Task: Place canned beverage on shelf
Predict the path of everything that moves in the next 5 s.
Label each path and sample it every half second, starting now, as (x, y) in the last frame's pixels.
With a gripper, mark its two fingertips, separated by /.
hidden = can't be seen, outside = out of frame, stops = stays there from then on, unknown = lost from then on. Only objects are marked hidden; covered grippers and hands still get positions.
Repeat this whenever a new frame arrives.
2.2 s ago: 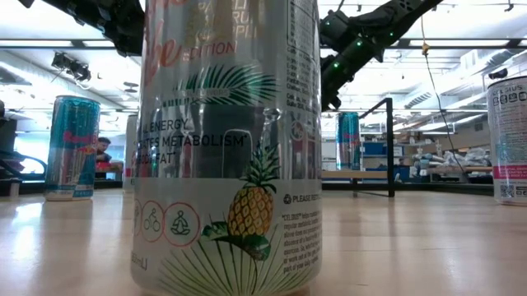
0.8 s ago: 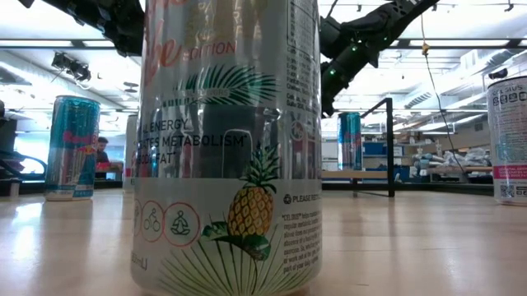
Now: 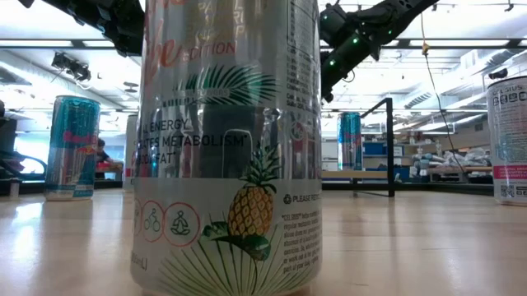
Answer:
robot's right gripper: (280, 105)/(291, 110) (280, 95)/(291, 101) (285, 100)/(291, 103) (290, 105)/(291, 105) (297, 111)/(297, 111) (299, 113)/(299, 113) (301, 114)/(301, 114) (298, 111)/(298, 111) (297, 110)/(297, 110) (300, 113)/(300, 113) (303, 115)/(303, 115)

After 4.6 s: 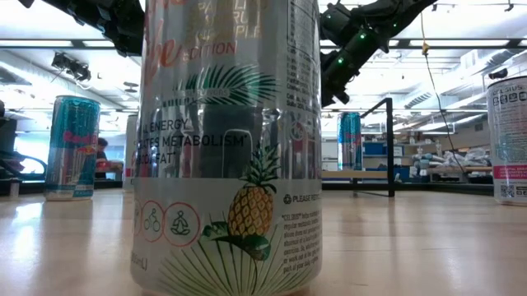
robot's right gripper: (302, 114)/(302, 114) (303, 115)/(303, 115) (297, 103)/(297, 103) (295, 118)/(296, 118) (293, 125)/(293, 125) (295, 125)/(295, 125) (297, 126)/(297, 126) (305, 99)/(305, 99) (347, 98)/(347, 98) (351, 107)/(351, 107) (354, 110)/(355, 110)

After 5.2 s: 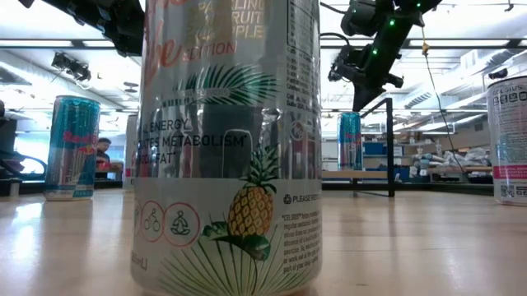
white Celsius can: (140, 154) (140, 154) (140, 154) (140, 154) (140, 154) (140, 154) (140, 154) (140, 154) (140, 154) (139, 154) (144, 135)
robot's left gripper: (171, 56)/(172, 42) (171, 56)/(172, 42) (171, 56)/(172, 42) (171, 56)/(173, 42) (179, 39)/(181, 22) (179, 38)/(181, 21) (148, 75)/(162, 68) (145, 109)/(163, 105) (138, 125)/(157, 124) (137, 130)/(153, 129) (139, 125)/(152, 123)
robot's right gripper: (355, 110)/(355, 110) (346, 115)/(346, 115) (346, 113)/(346, 113) (344, 94)/(344, 94) (332, 59)/(332, 60) (325, 43)/(326, 49) (323, 40)/(326, 53) stops

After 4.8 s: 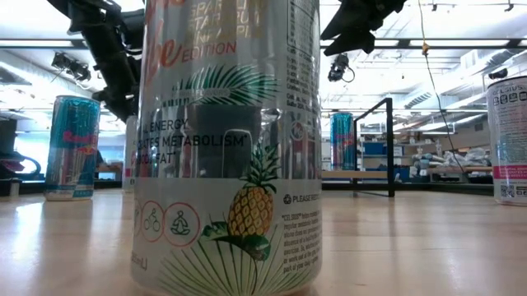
white Celsius can: (140, 154) (151, 106) hidden hidden hidden hidden hidden hidden hidden hidden hidden
robot's left gripper: (139, 130)/(152, 129) (147, 87)/(160, 83) (166, 44)/(178, 38) (208, 56)/(219, 50) (241, 69)/(251, 64) (250, 86)/(260, 81) (253, 101)/(262, 96) (257, 111)/(267, 106) (253, 113)/(264, 108) (255, 112)/(265, 106) (258, 100)/(268, 93)

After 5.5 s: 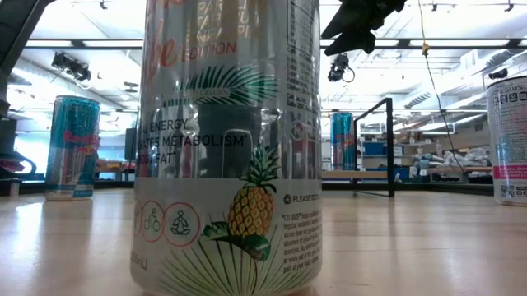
robot's left gripper: (248, 74)/(257, 65) (218, 67)/(226, 56) (198, 47)/(203, 34) (190, 20)/(192, 1) (164, 6)/outside (108, 53)/(113, 41) (86, 95)/(90, 88) (87, 104)/(90, 94) (84, 104)/(87, 93) (85, 106)/(87, 97) (86, 113)/(88, 107)
robot's right gripper: (322, 38)/(325, 53) (326, 23)/(325, 41) (332, 5)/(329, 29) outside/(338, 22) outside/(337, 3) outside outside outside outside outside outside

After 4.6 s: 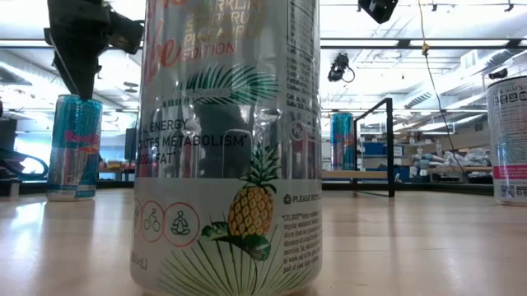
blue Red Bull can: (75, 148) (75, 148) (75, 148) (76, 148) (106, 113) (129, 87) hidden hidden hidden hidden hidden
robot's left gripper: (85, 108)/(88, 99) (85, 115)/(88, 109) (82, 120)/(84, 118) (81, 120)/(82, 117) (93, 104)/(92, 97) (152, 42)/(154, 23) (182, 34)/(179, 16) (222, 26)/(213, 12) (235, 18)/(220, 8) (249, 8)/(233, 1) (254, 5)/outside
robot's right gripper: outside outside outside outside outside outside outside (275, 6)/(267, 30) (266, 16)/(261, 35) (266, 17)/(261, 37) (261, 12)/(257, 30)

